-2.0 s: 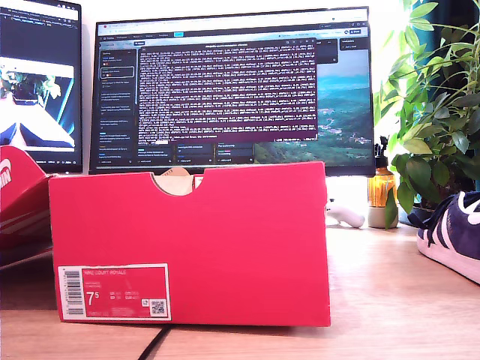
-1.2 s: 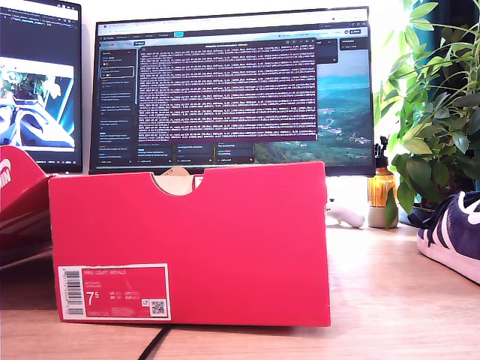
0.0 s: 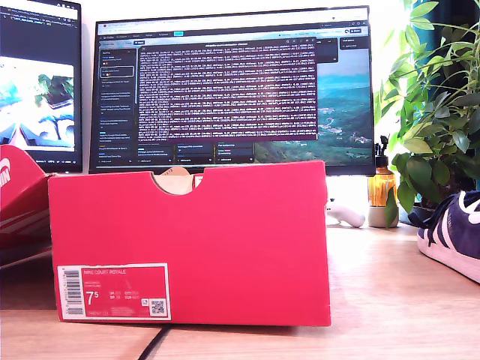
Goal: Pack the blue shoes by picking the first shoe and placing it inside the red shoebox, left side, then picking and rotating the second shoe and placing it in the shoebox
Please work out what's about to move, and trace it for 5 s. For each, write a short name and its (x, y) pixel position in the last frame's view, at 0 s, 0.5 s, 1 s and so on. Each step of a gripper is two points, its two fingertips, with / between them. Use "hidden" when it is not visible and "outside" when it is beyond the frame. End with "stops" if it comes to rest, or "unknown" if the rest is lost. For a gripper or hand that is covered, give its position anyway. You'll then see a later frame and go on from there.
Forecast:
blue sneaker with white stripes: (461, 237) (461, 237) (461, 237) (461, 237) (461, 237) (461, 237) (463, 237) (426, 141) (352, 135) (268, 151) (212, 173)
right gripper: outside outside outside outside outside (473, 229)/(478, 221) (465, 256)/(478, 247) (398, 146)/(427, 138) (318, 134)/(347, 130) (234, 146)/(260, 148) (178, 163)/(202, 170)

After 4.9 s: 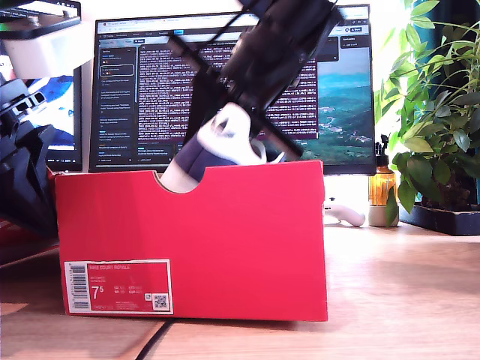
blue sneaker with white stripes: (217, 161) (195, 210) hidden hidden hidden hidden hidden hidden hidden hidden hidden
right gripper: (184, 154)/(209, 159) (158, 189)/(187, 203) (161, 176)/(218, 206) (249, 158)/(294, 177) (337, 140)/(370, 147) (390, 129)/(416, 129) outside outside outside outside outside

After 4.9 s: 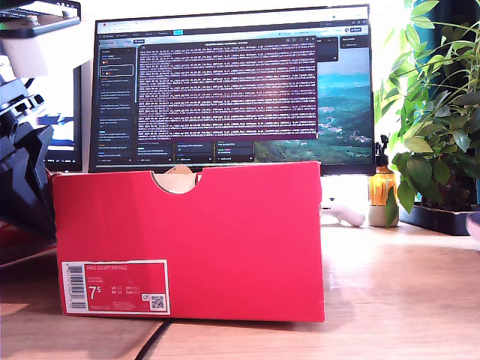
blue sneaker with white stripes: (477, 227) (434, 103) (384, 60) (331, 70) (278, 81) (265, 117) (270, 152) (272, 189) (265, 207) hidden hidden
left gripper: (52, 238)/(56, 232) (52, 238)/(56, 233) (52, 239)/(57, 234) (53, 240)/(58, 234) (54, 240)/(60, 235) (55, 241)/(60, 236) (55, 241)/(60, 236) (54, 241)/(59, 236) (52, 244)/(58, 239) (54, 245)/(60, 240) (58, 245)/(65, 239)
right gripper: outside outside outside outside (299, 66)/(306, 72) (299, 88)/(306, 94) (285, 123)/(293, 128) (279, 163)/(287, 167) (275, 183)/(283, 187) (265, 163)/(273, 166) (251, 117)/(258, 119)

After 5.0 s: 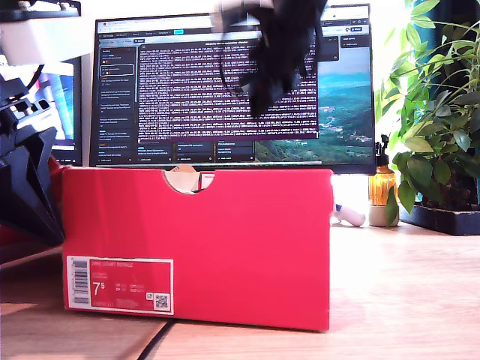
left gripper: (58, 245)/(65, 239) (9, 272)/(15, 267) (10, 208)/(17, 202) (12, 154)/(20, 148) (17, 144)/(24, 138) (23, 134)/(29, 128) outside outside outside outside outside
right gripper: (251, 117)/(258, 119) (283, 126)/(289, 124) (309, 137)/(315, 136) (341, 147)/(347, 147) (396, 155)/(402, 155) (452, 163)/(457, 164) outside outside outside outside outside

